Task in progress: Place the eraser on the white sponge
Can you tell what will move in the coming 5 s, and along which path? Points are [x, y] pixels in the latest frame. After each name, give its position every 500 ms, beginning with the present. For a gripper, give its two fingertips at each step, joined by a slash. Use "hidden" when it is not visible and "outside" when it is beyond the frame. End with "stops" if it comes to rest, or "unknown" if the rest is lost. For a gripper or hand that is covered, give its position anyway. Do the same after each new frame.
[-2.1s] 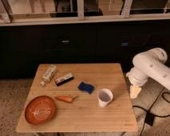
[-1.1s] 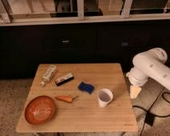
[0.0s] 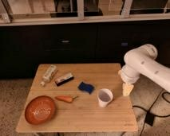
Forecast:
robot's right gripper: [123, 95]/[117, 77] [117, 92]/[111, 74] [113, 87]/[106, 71] [104, 87]/[97, 70] [99, 87]/[91, 69] [93, 86]/[84, 69] [84, 86]/[75, 69] [79, 86]/[69, 70] [74, 85]/[65, 70] [73, 85]/[64, 70] [70, 85]/[61, 71]

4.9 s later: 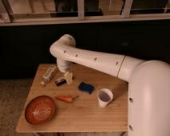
robot's right gripper: [69, 85]/[60, 71] [69, 85]/[60, 71] [68, 85]/[59, 71] [67, 84]/[58, 71] [67, 84]/[58, 71] [67, 84]/[57, 73] stops

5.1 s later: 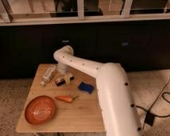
robot's right gripper: [67, 85]/[58, 74] [66, 84]/[58, 75] [65, 83]/[59, 76] [64, 80]/[62, 77] [66, 82]/[61, 76] [67, 82]/[61, 75] [65, 81]/[62, 77] [66, 80]/[63, 76] [67, 81]/[63, 75] [68, 83]/[61, 73] [67, 82]/[62, 75]

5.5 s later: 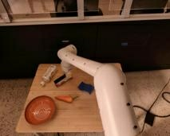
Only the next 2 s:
black and white eraser: [63, 80] [65, 78] [68, 77] [71, 76] [75, 76]
robot's right gripper: [66, 78]/[65, 77] [67, 76]/[66, 75] [69, 74]/[68, 73] [73, 74]/[73, 73] [78, 75]/[77, 74]

